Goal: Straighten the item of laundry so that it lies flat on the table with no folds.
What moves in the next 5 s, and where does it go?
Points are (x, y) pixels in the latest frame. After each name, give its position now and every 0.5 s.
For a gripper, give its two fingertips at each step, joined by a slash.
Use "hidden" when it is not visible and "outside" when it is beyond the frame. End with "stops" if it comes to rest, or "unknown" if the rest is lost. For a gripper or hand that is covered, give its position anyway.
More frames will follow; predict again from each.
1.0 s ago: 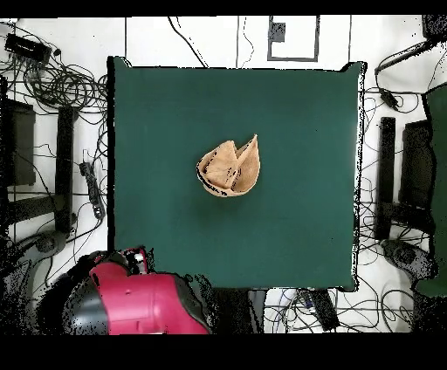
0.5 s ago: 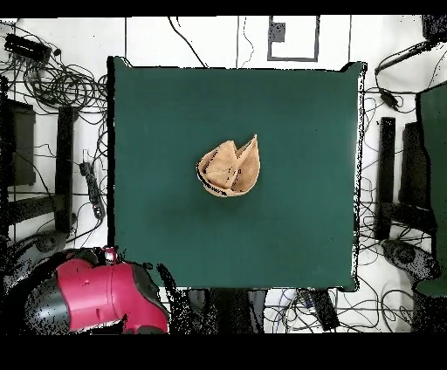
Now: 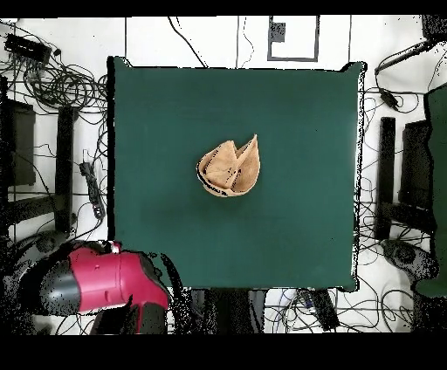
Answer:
gripper: (103, 238)/(120, 239) (112, 231)/(127, 232) (124, 227)/(138, 229) (147, 231)/(161, 235) (171, 228)/(186, 233) (190, 236)/(204, 239) (197, 242)/(211, 244) (201, 245)/(214, 247) (202, 253)/(215, 254) (206, 247)/(219, 249) (207, 237)/(222, 240)

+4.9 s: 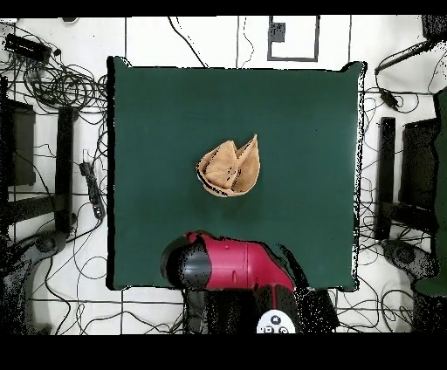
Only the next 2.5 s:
gripper: (207, 237)/(222, 240) (205, 220)/(220, 221) (211, 219)/(225, 221) (207, 228)/(220, 229) (209, 236)/(222, 237) (213, 228)/(229, 231)

